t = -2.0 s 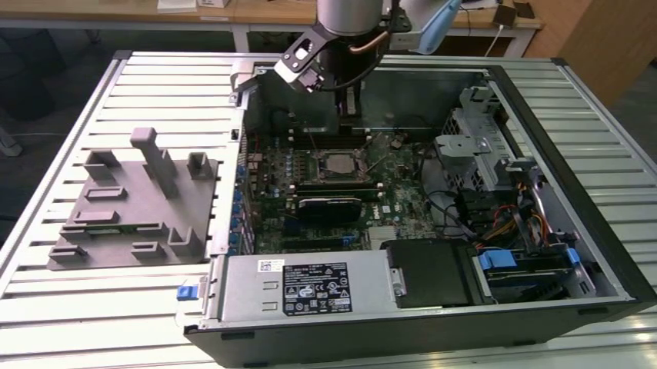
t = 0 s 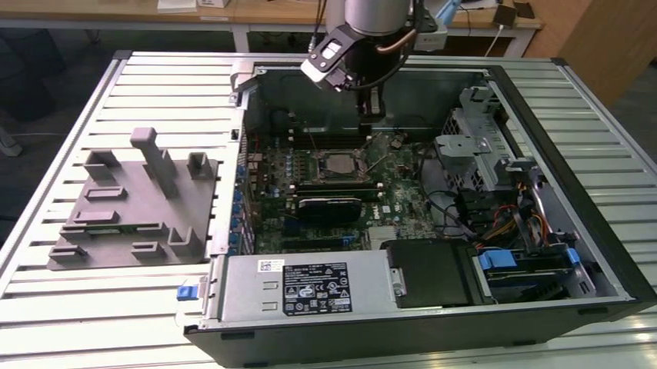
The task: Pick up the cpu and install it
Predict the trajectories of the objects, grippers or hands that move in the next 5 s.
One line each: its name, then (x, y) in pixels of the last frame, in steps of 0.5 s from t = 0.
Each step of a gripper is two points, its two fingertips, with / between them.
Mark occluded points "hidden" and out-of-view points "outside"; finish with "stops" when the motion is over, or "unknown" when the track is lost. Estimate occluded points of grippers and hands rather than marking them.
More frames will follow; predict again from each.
gripper: (363, 137)/(363, 137) (371, 137)/(371, 137) (380, 137)/(380, 137) (388, 137)/(388, 137) (393, 138)/(393, 138) (396, 141)/(396, 140) (395, 144)/(395, 144) (393, 148)/(393, 148) stops

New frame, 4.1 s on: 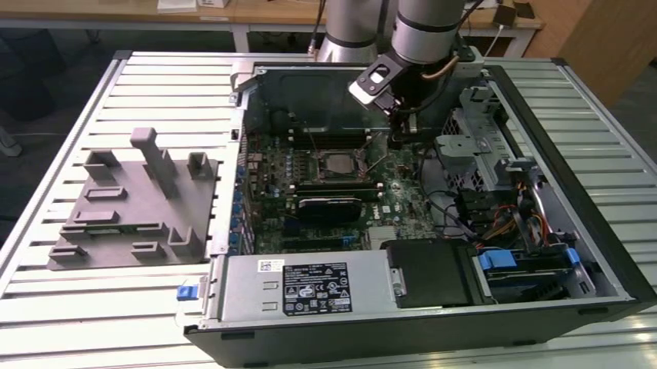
metal CPU socket lever: (376, 164) (374, 163) (372, 162) (369, 161) (367, 159) (365, 159) (363, 158) (362, 158) (360, 158) stops
gripper: (392, 151)/(392, 151) (392, 151)/(392, 151) (388, 151)/(388, 151) (383, 151)/(383, 151) (376, 151)/(376, 151) (369, 152)/(369, 151) (367, 152)/(367, 152) (367, 152)/(367, 152) (365, 152)/(365, 152) (360, 153)/(360, 153) (357, 155)/(357, 155)

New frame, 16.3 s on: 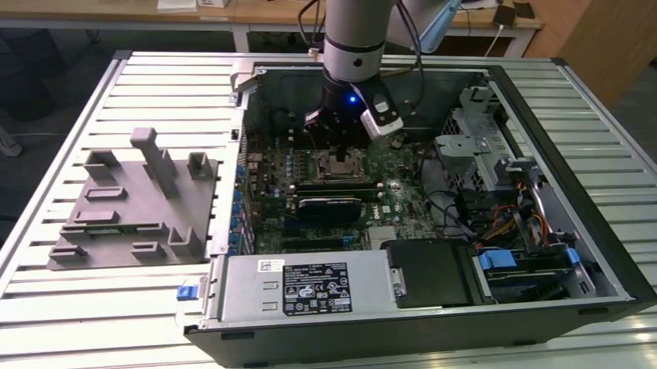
gripper: (340, 163)/(340, 163) (336, 163)/(336, 163) (332, 164)/(332, 164) (329, 165)/(328, 165) stops

